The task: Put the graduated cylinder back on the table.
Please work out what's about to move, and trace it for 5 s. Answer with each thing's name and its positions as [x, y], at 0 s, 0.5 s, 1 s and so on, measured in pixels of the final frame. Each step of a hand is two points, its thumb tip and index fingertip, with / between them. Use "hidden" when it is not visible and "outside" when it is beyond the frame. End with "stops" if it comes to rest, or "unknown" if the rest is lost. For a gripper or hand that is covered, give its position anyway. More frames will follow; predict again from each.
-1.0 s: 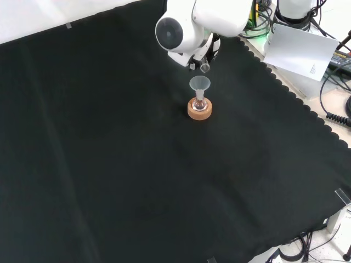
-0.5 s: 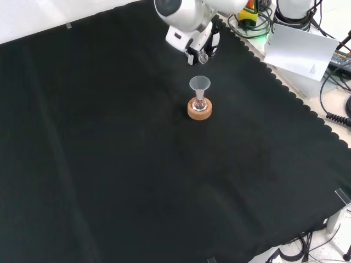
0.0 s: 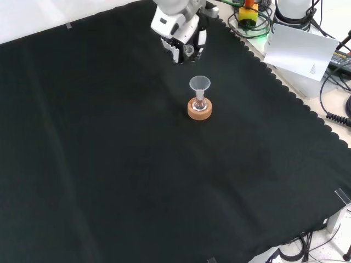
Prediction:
clear graduated cylinder: [187, 49] [171, 36] [152, 43] [139, 59] [128, 71] [122, 79] [119, 85] [117, 89] stops
five-fingered robot hand: [194, 60]/[180, 61] [176, 47]/[164, 47] [159, 51]/[146, 52] [144, 64]/[132, 67] [133, 74]/[121, 77] [126, 83]/[114, 86] [123, 88]/[111, 92] [123, 91]/[110, 95] [123, 86]/[106, 90] [125, 75]/[100, 79] [126, 65]/[94, 68]

